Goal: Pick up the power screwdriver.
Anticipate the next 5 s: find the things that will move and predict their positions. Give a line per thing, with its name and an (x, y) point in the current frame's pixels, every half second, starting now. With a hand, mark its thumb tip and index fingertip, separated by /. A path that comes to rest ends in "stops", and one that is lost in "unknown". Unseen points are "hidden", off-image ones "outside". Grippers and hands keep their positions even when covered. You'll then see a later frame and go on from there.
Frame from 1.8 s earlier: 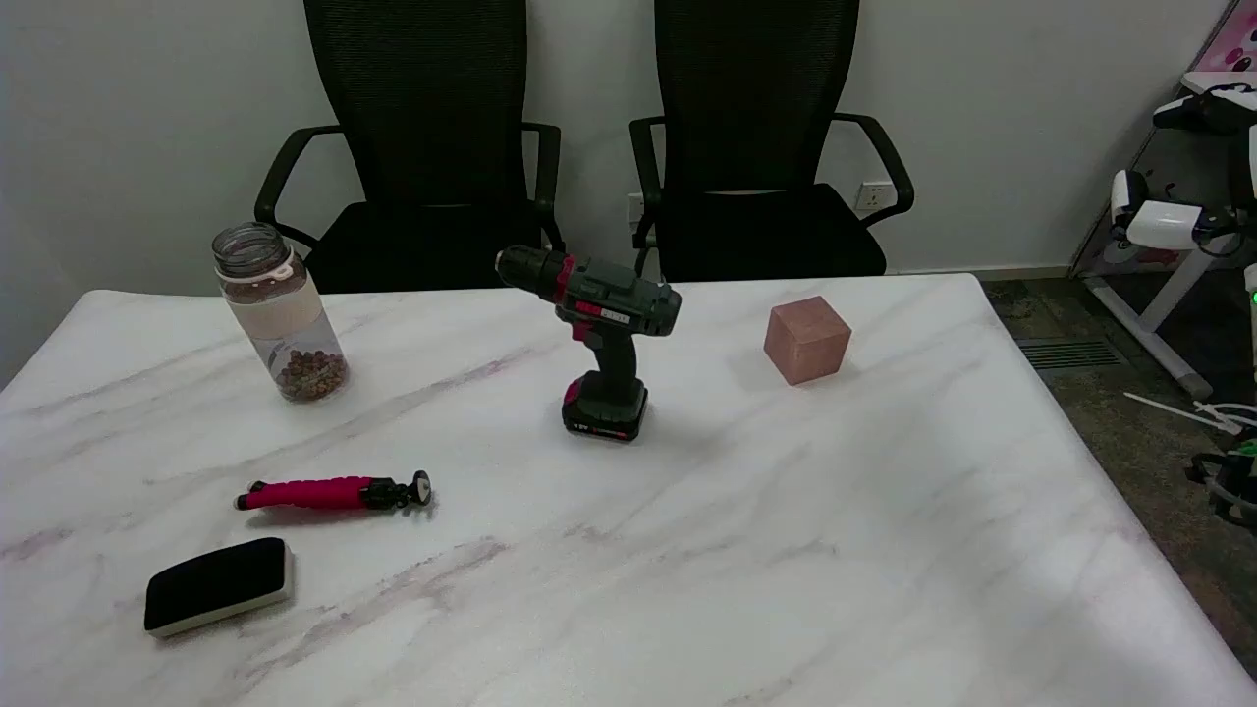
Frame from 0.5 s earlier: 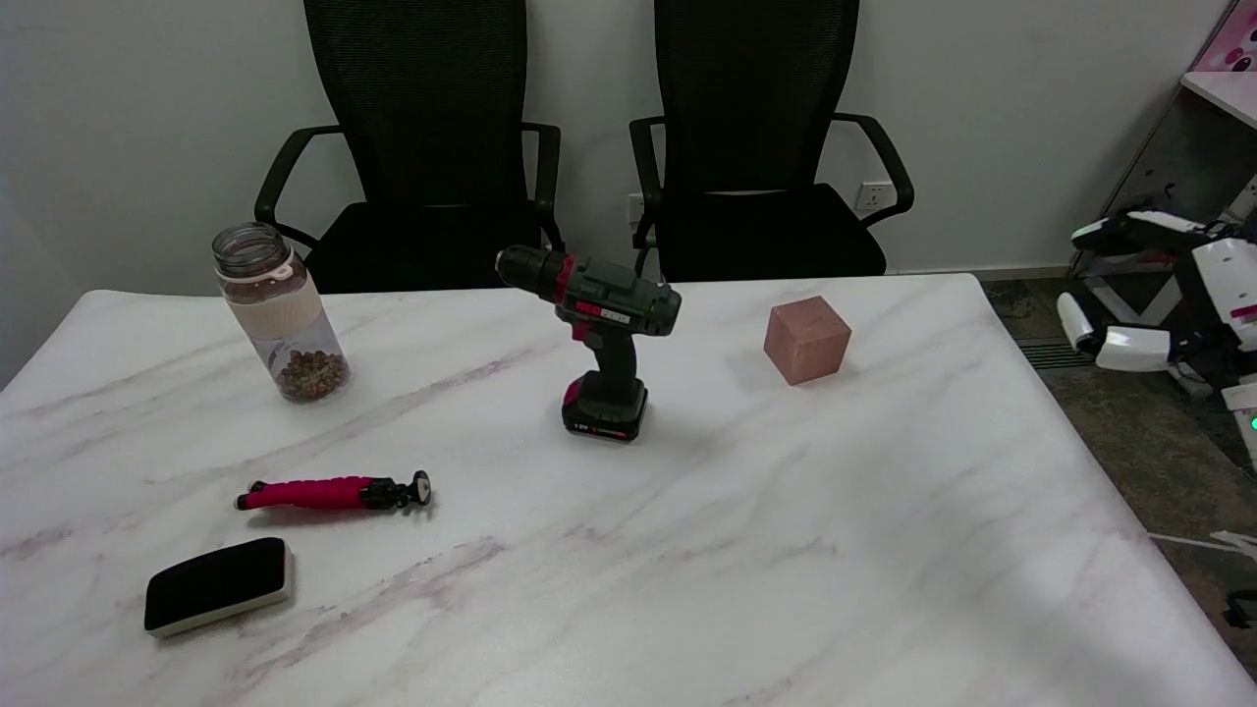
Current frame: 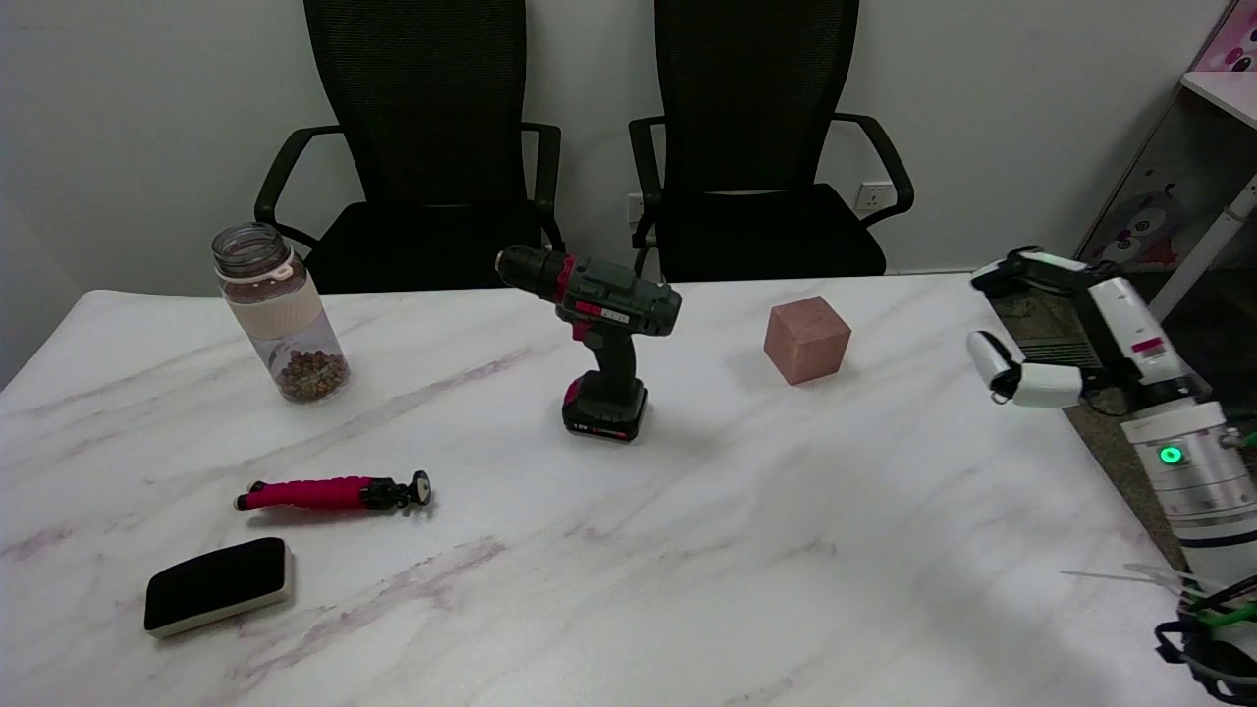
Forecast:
white and black five-fingered robot hand: (974, 338)/(974, 281) (862, 365)/(852, 320) (763, 384)/(754, 338) (689, 397)/(680, 347) (660, 399)/(650, 345) (656, 399)/(650, 342) (660, 397)/(640, 322) (646, 377)/(626, 316) (630, 367)/(611, 314) (608, 362)/(597, 314) (587, 357)/(586, 314)

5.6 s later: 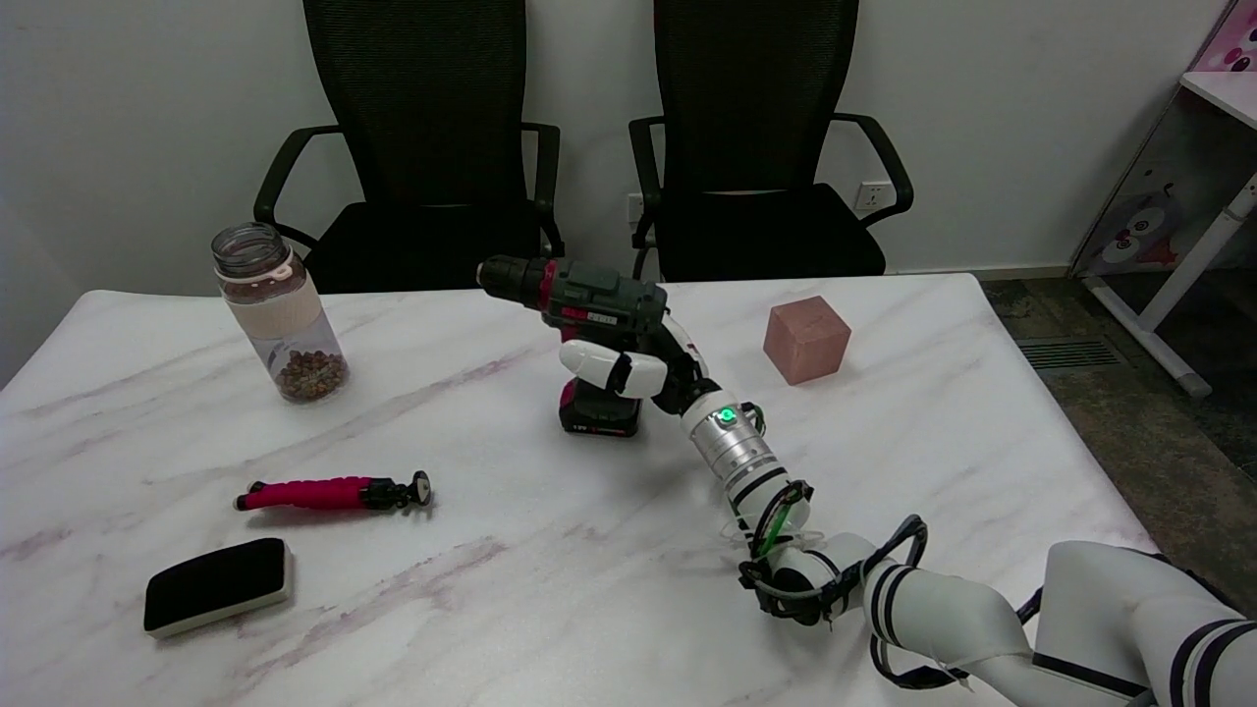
dark green and red power screwdriver: (585, 336) (588, 333) (592, 332) (599, 327) (599, 324) (596, 321) (598, 324) (596, 317) (590, 278) (595, 215) (604, 169)
white and black five-fingered robot hand: (564, 352)/(575, 312) (559, 363)/(572, 319) (564, 359)/(570, 323) (569, 342)/(570, 321) (568, 335)/(567, 317) (566, 332)/(564, 313) (580, 327)/(570, 316) (560, 309)/(568, 304) (538, 264)/(558, 260) (539, 202)/(561, 196) (544, 158)/(568, 150)

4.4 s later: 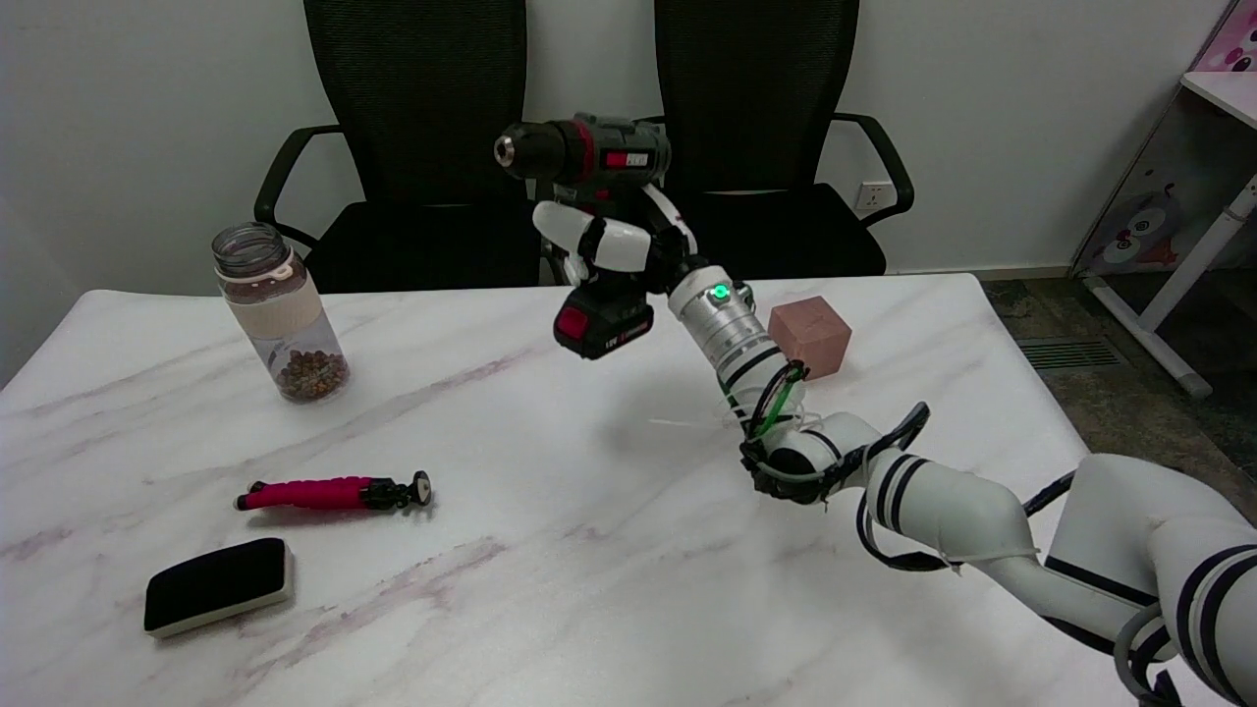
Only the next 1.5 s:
dark green and red power screwdriver: (593, 226) (603, 173) (607, 155) (607, 149)
white and black five-fingered robot hand: (538, 212)/(560, 206) (544, 161)/(568, 153) (546, 143)/(572, 136) (546, 137)/(572, 130)

